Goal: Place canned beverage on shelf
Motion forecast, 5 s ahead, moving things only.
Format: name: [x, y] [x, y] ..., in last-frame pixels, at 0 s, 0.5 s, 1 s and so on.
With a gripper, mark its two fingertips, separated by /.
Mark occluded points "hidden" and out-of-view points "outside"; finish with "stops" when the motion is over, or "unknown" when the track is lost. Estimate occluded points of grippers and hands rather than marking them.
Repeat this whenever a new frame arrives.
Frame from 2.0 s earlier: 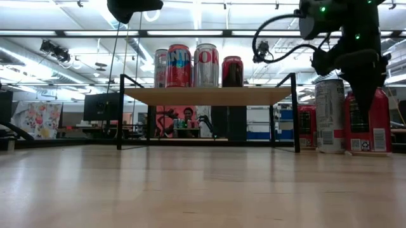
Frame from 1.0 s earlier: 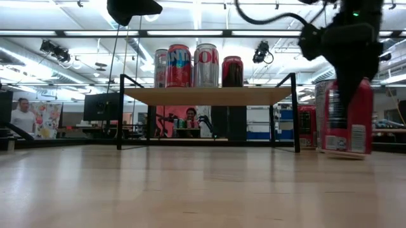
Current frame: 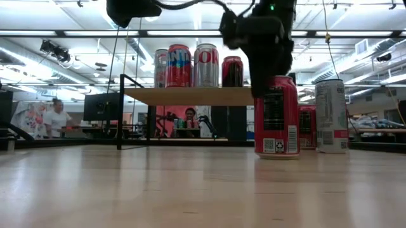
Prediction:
red Coca-Cola Zero can: [277, 118] [277, 118] [277, 118] [277, 118] [277, 118] [277, 118] [273, 118] [270, 118] [267, 118] [265, 117] [262, 117]
robot's left gripper: [159, 11]/outside [159, 13]/outside [158, 15]/outside [196, 53]/[197, 38] [204, 76]/[204, 63] [200, 85]/[200, 74] [200, 85]/[202, 74] [196, 90]/[200, 81] [208, 96]/[221, 88] [225, 99]/[241, 93] [221, 106]/[236, 104]
robot's right gripper: [255, 99]/[265, 102] [246, 83]/[258, 88] [258, 77]/[265, 81] [295, 55]/[300, 61] [322, 82]/[330, 84] [306, 78]/[318, 78] [285, 81]/[297, 79] [301, 85]/[310, 81] [298, 105]/[314, 101] [280, 110]/[294, 107] [287, 112]/[293, 115]

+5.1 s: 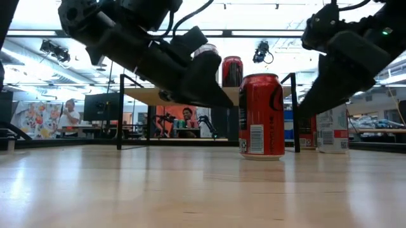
robot's left gripper: [218, 106]/[232, 106] [214, 112]/[218, 103] [221, 119]/[235, 116] [222, 119]/[236, 118] [223, 122]/[235, 117] [220, 114]/[235, 110] [216, 129]/[227, 128] [217, 124]/[228, 123] [193, 113]/[196, 114] [169, 117]/[164, 123] [161, 127]/[156, 130]
robot's right gripper: [293, 116]/[298, 119] [297, 123]/[302, 123] [281, 123]/[295, 121] [289, 129]/[295, 132] [274, 118]/[288, 119] [279, 121]/[287, 126] [280, 123]/[292, 124] [276, 119]/[285, 124] [281, 80]/[283, 92] [268, 43]/[268, 55] [250, 45]/[242, 57]

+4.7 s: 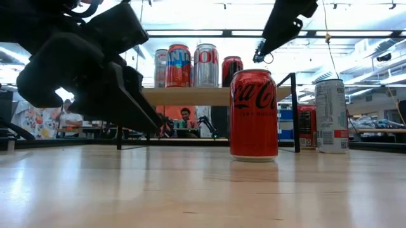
red Coca-Cola Zero can: [254, 116] [254, 116] [254, 116] [256, 116] [258, 91] [258, 51] [256, 51] [256, 64] [257, 76] stops
robot's left gripper: [162, 125]/[155, 131] [167, 127]/[167, 129] [180, 124]/[188, 120] [181, 124]/[188, 122] [182, 124]/[188, 122] [181, 124]/[189, 121] [180, 125]/[187, 122] [184, 120]/[193, 114] stops
robot's right gripper: [264, 37]/[262, 54] [239, 45]/[230, 57] [241, 69]/[234, 75] [240, 96]/[235, 100] [247, 80]/[240, 86] [253, 34]/[246, 43] [249, 43]/[245, 49] [253, 58]/[252, 63] [248, 70]/[248, 75] [249, 70]/[248, 75] [250, 73]/[250, 78]

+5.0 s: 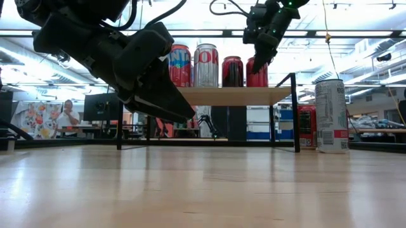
robot's right gripper: [250, 73]/[250, 78] [249, 68]/[249, 74] [246, 52]/[246, 59] [250, 54]/[250, 60] [258, 41]/[258, 46] [279, 25]/[284, 29] [292, 33]/[298, 36] [303, 42]/[309, 47] [315, 60]/[319, 65] [323, 57]/[322, 65] [322, 64]/[319, 70]

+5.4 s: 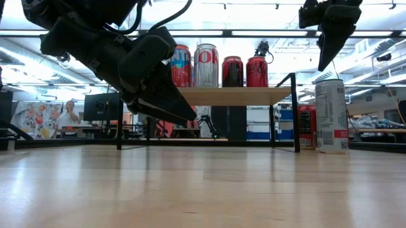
tall white Celsius can: [331, 117] [331, 117] [331, 117] [331, 117] [331, 117] [331, 117] [329, 113] [325, 110] [309, 108] [300, 107] [300, 107]
robot's left gripper: [186, 123]/[194, 118] [187, 122]/[195, 117] [187, 122]/[195, 117] [187, 123]/[195, 118] [187, 123]/[195, 118] [187, 123]/[195, 118] [187, 123]/[195, 118] [202, 104]/[209, 94] [206, 98]/[213, 86] [204, 101]/[211, 90] [204, 101]/[211, 90]
robot's right gripper: [321, 65]/[319, 71] [323, 69]/[320, 74] [324, 71]/[320, 76] [323, 75]/[318, 79] [321, 80]/[317, 82] [327, 95]/[321, 95] [329, 91]/[322, 94] [317, 77]/[308, 87] [305, 74]/[289, 84] [297, 73]/[280, 81] [297, 72]/[280, 81]

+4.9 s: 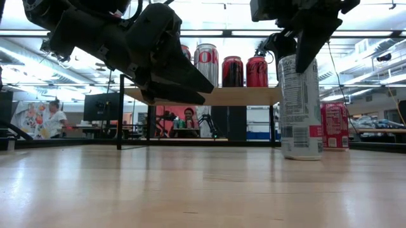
tall white Celsius can: [300, 107] [299, 107] [299, 106] [299, 106] [299, 106] [299, 106] [299, 106] [298, 106] [294, 106] [293, 106] [287, 106]
robot's left gripper: [204, 101]/[211, 90] [206, 99]/[213, 86] [211, 102]/[220, 90] [210, 104]/[218, 92] [211, 102]/[219, 90] [211, 81]/[225, 68] [239, 76]/[257, 65] [254, 86]/[275, 78] [257, 85]/[279, 77] [246, 90]/[267, 84] [255, 90]/[276, 83]
robot's right gripper: [298, 73]/[280, 81] [296, 70]/[275, 81] [283, 47]/[267, 59] [288, 25]/[276, 37] [318, 27]/[306, 39] [335, 50]/[321, 60] [332, 73]/[317, 80] [318, 90]/[305, 95] [306, 94]/[298, 94] [321, 92]/[305, 99] [306, 105]/[294, 104]

